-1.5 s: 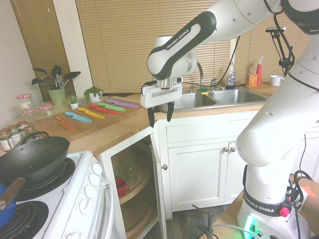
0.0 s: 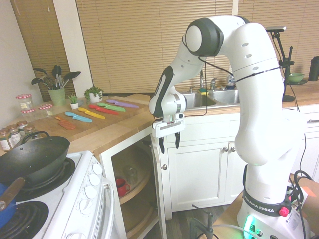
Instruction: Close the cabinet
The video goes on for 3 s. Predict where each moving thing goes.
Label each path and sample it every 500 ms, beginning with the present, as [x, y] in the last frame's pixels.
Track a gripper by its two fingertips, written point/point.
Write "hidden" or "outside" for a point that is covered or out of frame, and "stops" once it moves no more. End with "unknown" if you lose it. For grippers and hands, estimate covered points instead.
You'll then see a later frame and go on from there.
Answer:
white cabinet door with metal knob: [159, 194] [159, 194] [159, 194] [159, 194] [158, 194] [150, 194] [141, 191]
robot gripper: [163, 154]/[177, 148] [165, 154]/[175, 150] [166, 153]/[173, 151] [164, 154]/[168, 153] [161, 156]/[163, 155] [146, 160]/[148, 159] [126, 155]/[129, 154]

